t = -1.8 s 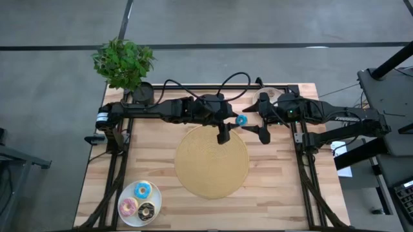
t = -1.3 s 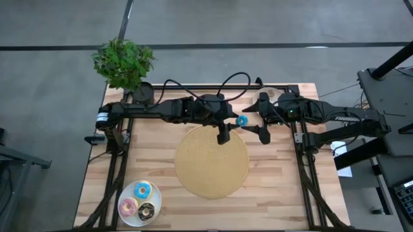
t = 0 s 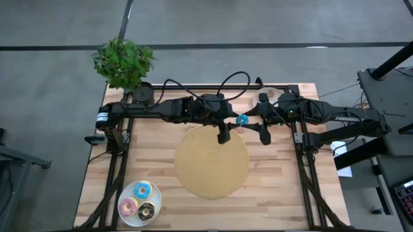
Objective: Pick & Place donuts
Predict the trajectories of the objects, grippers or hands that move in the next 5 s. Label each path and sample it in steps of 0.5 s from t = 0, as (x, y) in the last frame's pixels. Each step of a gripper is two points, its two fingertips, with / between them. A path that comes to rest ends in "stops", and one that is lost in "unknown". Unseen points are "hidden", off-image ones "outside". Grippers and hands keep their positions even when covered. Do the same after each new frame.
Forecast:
small blue donut: (242, 120) (242, 120) (242, 119) (242, 119) (242, 119) (242, 119) (243, 119) (245, 115) (251, 103) (260, 93) (265, 96)
robot's left gripper: (238, 116)/(239, 124) (238, 116)/(239, 124) (238, 115)/(239, 123) (237, 113)/(240, 124) (235, 111)/(237, 122) (222, 99)/(226, 109) (219, 91)/(224, 101) (219, 88)/(224, 97) (219, 84)/(225, 93) (217, 80)/(223, 89) (217, 79)/(223, 88)
robot's right gripper: (242, 125)/(242, 116) (242, 125)/(242, 116) (242, 124)/(242, 116) (242, 124)/(242, 117) (242, 124)/(242, 117) (242, 124)/(242, 117) (242, 125)/(242, 116) (244, 122)/(244, 114) (247, 105)/(250, 98) (257, 96)/(262, 91) (261, 99)/(267, 95)

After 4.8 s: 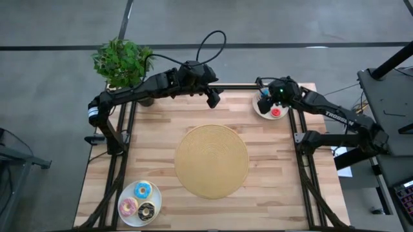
small blue donut: (265, 93) (266, 100) (265, 105) (264, 107) (263, 107) (261, 108) (259, 110) stops
robot's right gripper: (261, 96)/(267, 92) (261, 103)/(267, 100) (261, 108)/(267, 106) (260, 108)/(266, 107) (259, 106)/(265, 105) (258, 107)/(263, 106) (255, 111)/(261, 110) stops

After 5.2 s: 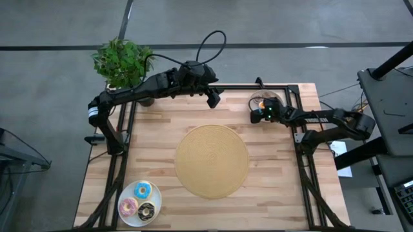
robot's left gripper: (217, 80)/(223, 88) (217, 80)/(223, 88) (218, 81)/(223, 88) (222, 88)/(223, 90) (230, 97)/(230, 97) (224, 108)/(224, 108) (200, 108)/(200, 108) (190, 118)/(190, 118) (180, 120)/(180, 120) (179, 121)/(179, 121) (174, 122)/(174, 122)
robot's right gripper: (252, 112)/(261, 110) (253, 103)/(261, 101) (256, 102)/(261, 100) (254, 107)/(255, 107) (251, 107)/(251, 107) (250, 112)/(250, 112) (249, 113)/(249, 113) (250, 118)/(250, 118) (253, 123)/(253, 123) (253, 130)/(253, 130) (261, 133)/(261, 133)

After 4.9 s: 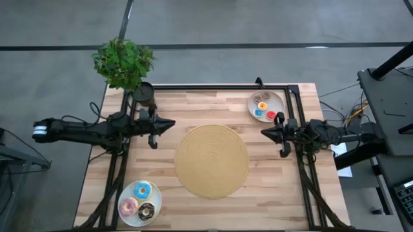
robot's left gripper: (175, 122)/(175, 122) (175, 126)/(175, 126) (171, 128)/(171, 128) (168, 129)/(168, 129) (168, 133)/(168, 133) (168, 139)/(168, 139) (168, 140)/(168, 140) (169, 141)/(169, 141) (168, 140)/(168, 140) stops

